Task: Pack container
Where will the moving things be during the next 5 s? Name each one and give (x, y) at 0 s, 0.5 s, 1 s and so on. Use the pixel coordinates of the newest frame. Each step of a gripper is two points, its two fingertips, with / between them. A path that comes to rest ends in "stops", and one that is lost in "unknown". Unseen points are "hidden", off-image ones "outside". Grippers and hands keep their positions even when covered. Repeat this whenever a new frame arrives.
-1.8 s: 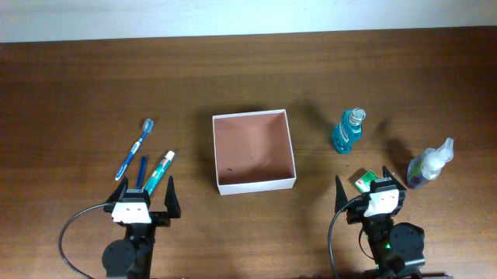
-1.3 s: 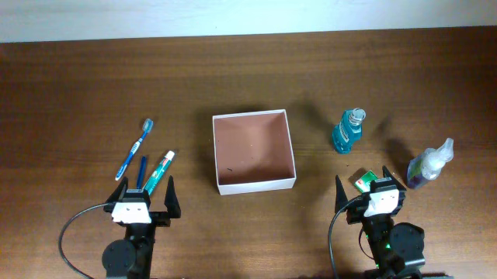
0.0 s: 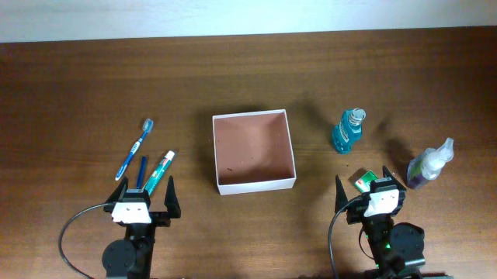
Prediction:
robot's left gripper: (128, 178)/(170, 178) (128, 178)/(170, 178) (128, 178)/(170, 178) (125, 175)/(168, 175) (116, 150)/(161, 148) (119, 148)/(163, 145) stops
robot's right gripper: (338, 177)/(379, 169) (338, 177)/(379, 169) (338, 176)/(379, 169) (340, 175)/(380, 168) (345, 146)/(389, 141) (355, 99)/(398, 98) (337, 121)/(374, 118) (340, 121)/(365, 119) (341, 125)/(360, 124) (345, 125)/(354, 124) (345, 124)/(355, 123)

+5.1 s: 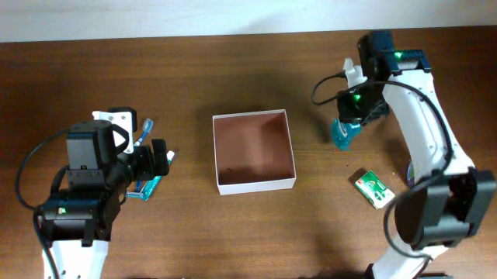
teal mouthwash bottle: (347, 128) (276, 120) (241, 132) (235, 136) stops
robot's right gripper: (342, 119)/(351, 118) (272, 116)/(284, 112) (231, 131)/(241, 130) (229, 130)/(240, 129) (223, 135)/(254, 131) (362, 80)/(411, 96) (442, 116)/(483, 143) (409, 148)/(445, 169) (409, 149)/(442, 169) (421, 155)/(443, 169) (424, 157)/(440, 168)

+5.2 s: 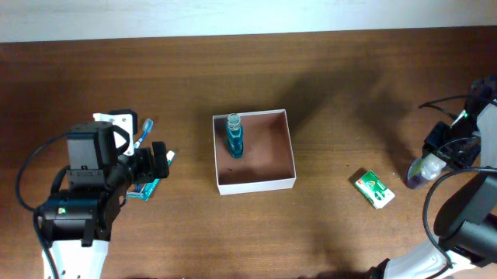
clear pump bottle with purple liquid: (428, 167) (426, 167) (433, 167) (390, 123) (343, 125) (296, 128) (259, 129) stops
robot's right gripper: (424, 157)/(439, 167) (424, 158)/(434, 165) (431, 155)/(436, 159) (377, 117)/(385, 118) (268, 121)/(274, 121) (255, 121)/(261, 120) (249, 125)/(264, 123) (262, 102)/(291, 98) (398, 116)/(440, 139) (363, 179)/(396, 198) (356, 184)/(384, 208)

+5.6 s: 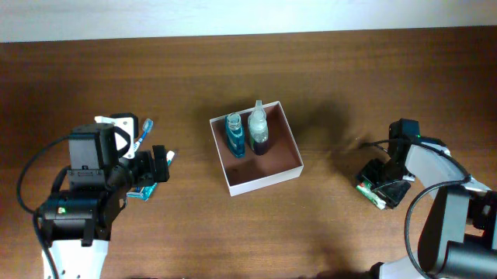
green soap box: (374, 191) (376, 188) (354, 164) (297, 143) (286, 153) (286, 155) (282, 159) (278, 164) (277, 166) (273, 168) (268, 171)
robot's right gripper: (360, 186)/(379, 202) (360, 186)/(380, 203) (354, 143)/(381, 151) (283, 149)/(304, 128) (272, 157)/(296, 147) (272, 160)/(297, 150) (264, 166)/(292, 154) (264, 170)/(291, 159) (264, 170)/(294, 157) (320, 140)/(329, 140) (295, 170)/(302, 168)

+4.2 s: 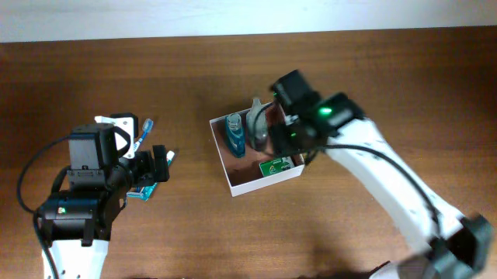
green soap box: (276, 167) (271, 169) (266, 172) stops
teal toothpaste tube: (158, 176) (158, 176) (158, 176) (158, 176) (158, 176) (158, 177) (171, 179) (218, 170) (247, 164) hidden (251, 164)
robot's left gripper: (120, 157)/(164, 153) (120, 157)/(164, 153) (120, 157)/(164, 153) (121, 150)/(165, 148) (148, 163)/(182, 163) (162, 171)/(168, 171) (163, 170)/(165, 170) (244, 141)/(246, 143) (258, 164)/(258, 166) (241, 128)/(258, 165) (106, 104)/(149, 117)
robot's right gripper: (280, 142)/(314, 133) (311, 161)/(318, 160) (293, 170)/(306, 168) (373, 150)/(402, 158) (390, 160)/(427, 178) stops

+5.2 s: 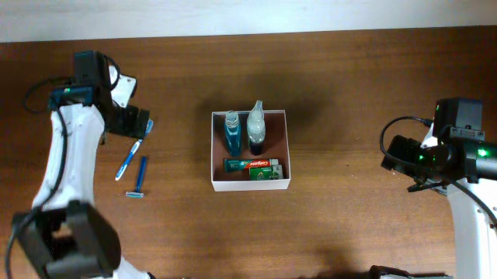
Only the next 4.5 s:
blue and white toothbrush: (134, 150) (134, 150) (137, 152) (169, 111) (248, 155) (247, 161) (248, 159) stops
robot's left gripper: (104, 120)/(143, 128) (122, 150)/(153, 153) (137, 155)/(139, 155) (187, 104)/(189, 106) (247, 160)/(248, 162) (243, 155)/(252, 174) (163, 117)/(201, 140) (111, 159)/(149, 161) (137, 177)/(160, 176) (147, 177)/(154, 177)

